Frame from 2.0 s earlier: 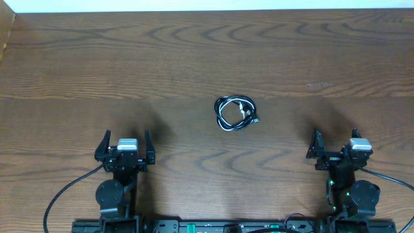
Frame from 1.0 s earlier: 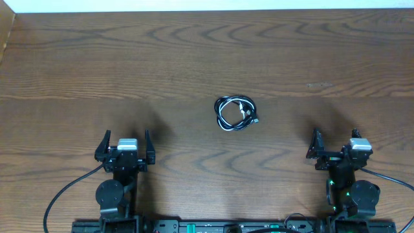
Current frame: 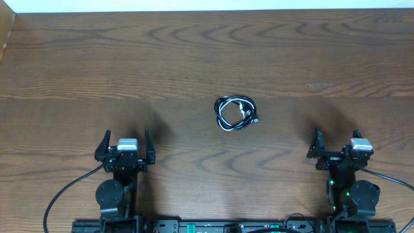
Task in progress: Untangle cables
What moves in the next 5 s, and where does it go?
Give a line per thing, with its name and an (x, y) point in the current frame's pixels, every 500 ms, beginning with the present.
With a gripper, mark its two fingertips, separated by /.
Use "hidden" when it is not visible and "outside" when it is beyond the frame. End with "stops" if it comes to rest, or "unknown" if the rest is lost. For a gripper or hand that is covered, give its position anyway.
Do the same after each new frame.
robot's left gripper: (113, 132)/(148, 133) (114, 132)/(149, 133) (120, 123)/(155, 128) (118, 100)/(153, 100) (159, 81)/(191, 85) (199, 90)/(228, 98) (203, 99)/(219, 98) (208, 102)/(220, 101) (214, 102)/(224, 102) (217, 105)/(220, 105) (222, 103)/(223, 103)
robot's right gripper: (317, 128)/(352, 130) (311, 129)/(346, 127) (314, 124)/(352, 120) (312, 96)/(349, 92) (299, 76)/(330, 74) (293, 72)/(322, 70) (294, 73)/(318, 72) (294, 73)/(318, 72) (294, 73)/(318, 72) (295, 73)/(320, 72) (283, 75)/(309, 72)

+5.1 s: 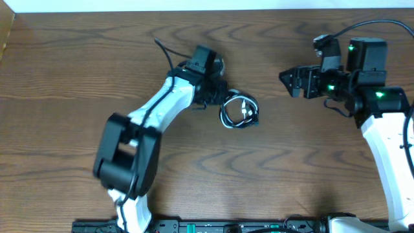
black cable: (239, 109) (225, 81) (235, 82) (237, 73) (235, 69) (236, 69) (236, 69) (238, 70) (240, 68) (236, 72) (228, 79)
white cable: (239, 109) (225, 81) (235, 81) (237, 73) (235, 69) (236, 69) (236, 69) (238, 70) (238, 75) (234, 82) (226, 87)
robot's left gripper: (226, 95)/(227, 95) (234, 76)/(235, 76) (236, 74)/(237, 74) (242, 60)/(243, 60) (237, 57)/(238, 57) (237, 57)/(238, 57) (238, 56)/(239, 57) (240, 57)/(241, 57) (247, 44)/(248, 44) (233, 40)/(234, 40) (230, 56)/(231, 56)
robot's right gripper: (279, 75)/(303, 71) (267, 72)/(290, 69) (256, 69)/(275, 73) (246, 60)/(262, 64) (241, 59)/(254, 66) (237, 55)/(251, 64) (239, 52)/(252, 63) (237, 53)/(250, 64) (239, 68)/(254, 79) (245, 76)/(262, 85) (253, 82)/(272, 88)

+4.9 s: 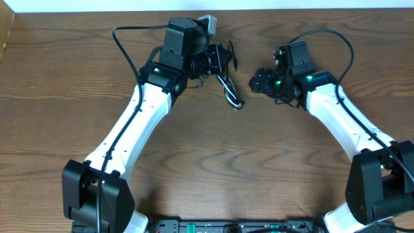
black cable: (230, 79) (222, 81) (218, 82) (224, 84) (242, 86) (245, 86) (245, 86) (244, 85) (244, 82) (246, 82) (251, 87)
white cable: (228, 87) (221, 86) (217, 85) (223, 88) (244, 89) (246, 89) (246, 89) (246, 88) (245, 84) (247, 84) (253, 88)
robot's left gripper: (230, 55)/(231, 55) (220, 60)/(221, 59) (219, 59)/(220, 59) (216, 63)/(222, 60) (202, 68)/(223, 61) (211, 73)/(231, 72) (226, 75)/(239, 76) (226, 82)/(234, 83) (227, 84)/(228, 85) (236, 71)/(237, 71) (240, 75)/(241, 76)
robot's right gripper: (251, 83)/(270, 89) (233, 88)/(248, 82) (223, 97)/(231, 90) (228, 89)/(230, 89) (246, 80)/(246, 80) (275, 72)/(281, 76) (284, 79)/(291, 83) (282, 82)/(291, 86) (276, 81)/(287, 86) (256, 77)/(269, 79) (265, 86)/(278, 90)

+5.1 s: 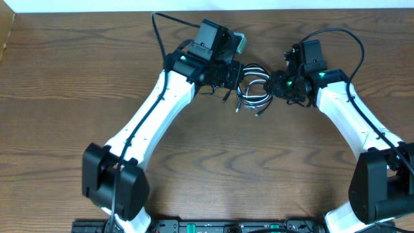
black cable: (252, 87) (255, 95) (257, 100) (256, 100) (254, 98) (258, 88) (261, 84) (256, 88) (256, 88) (257, 89) (254, 91)
white cable: (254, 88) (257, 97) (257, 102) (257, 101) (255, 100) (259, 90) (263, 86) (257, 91) (257, 91) (259, 92) (255, 90)
robot's left gripper: (240, 75)/(242, 75) (203, 44)/(204, 45) (206, 53)/(207, 53) (207, 59)/(208, 59) (207, 59)/(208, 60) (207, 60)/(208, 60) (217, 65)/(220, 66) (235, 66)/(246, 69) (241, 73)/(251, 76) (252, 84)/(260, 87) (250, 85)/(252, 85)
robot's right gripper: (266, 86)/(279, 90) (278, 93)/(291, 97) (272, 90)/(285, 89) (274, 96)/(285, 93) (275, 96)/(275, 96) (274, 69)/(274, 69) (269, 69)/(269, 69) (266, 72)/(266, 72) (266, 72)/(266, 72) (266, 72)/(266, 72) (272, 77)/(272, 77)

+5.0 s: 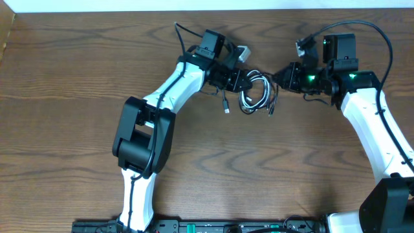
black cable: (254, 91) (246, 91) (241, 84) (238, 78) (238, 75) (237, 74) (236, 72) (235, 70) (235, 65) (235, 61) (230, 61)
white cable: (255, 90) (245, 93) (242, 86) (240, 80) (239, 78) (238, 76) (238, 74) (237, 72) (235, 69) (235, 67) (231, 66)
robot's left gripper: (249, 85)/(251, 86) (249, 79)/(250, 79) (242, 68)/(243, 68) (238, 65)/(239, 64) (239, 60)/(240, 60) (239, 58)/(240, 58) (240, 57)/(240, 56) (237, 62)/(238, 61) (227, 56)/(228, 55) (224, 52)/(224, 52) (222, 54)/(223, 53)
robot's right gripper: (274, 78)/(274, 78) (281, 67)/(287, 68) (263, 68)/(279, 71) (255, 71)/(266, 71) (237, 68)/(245, 73) (229, 62)/(235, 69) (229, 66)/(231, 70) (241, 68)/(250, 77) (244, 72)/(261, 83) (241, 71)/(258, 75) (248, 70)/(264, 67)

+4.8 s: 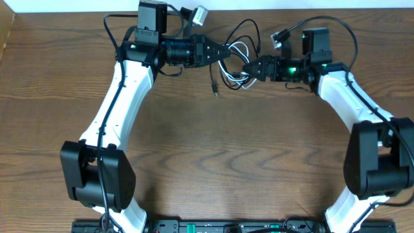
black cable: (236, 58) (221, 64) (226, 69) (235, 64) (239, 56) (224, 36) (224, 47) (225, 57) (225, 58) (218, 64) (212, 69)
white cable: (237, 65) (222, 67) (228, 72) (234, 71) (237, 67) (223, 52) (223, 62) (223, 73) (222, 75) (216, 77) (211, 79)
robot's left gripper: (228, 52)/(228, 52) (218, 53)/(219, 52) (223, 55)/(224, 54) (227, 57)/(227, 56) (224, 36)/(224, 36) (226, 27)/(226, 27) (228, 40)/(229, 40) (230, 41)/(231, 41) (230, 42)/(230, 42) (229, 42)/(230, 42) (224, 49)/(225, 49)
robot's right gripper: (245, 68)/(259, 69) (242, 81)/(255, 71) (240, 79)/(256, 68) (244, 66)/(247, 64) (296, 75)/(299, 76) (272, 82)/(289, 85) (257, 51)/(272, 49) (239, 53)/(252, 55) (228, 46)/(240, 52) (215, 55)/(222, 60) (226, 54)/(226, 54)

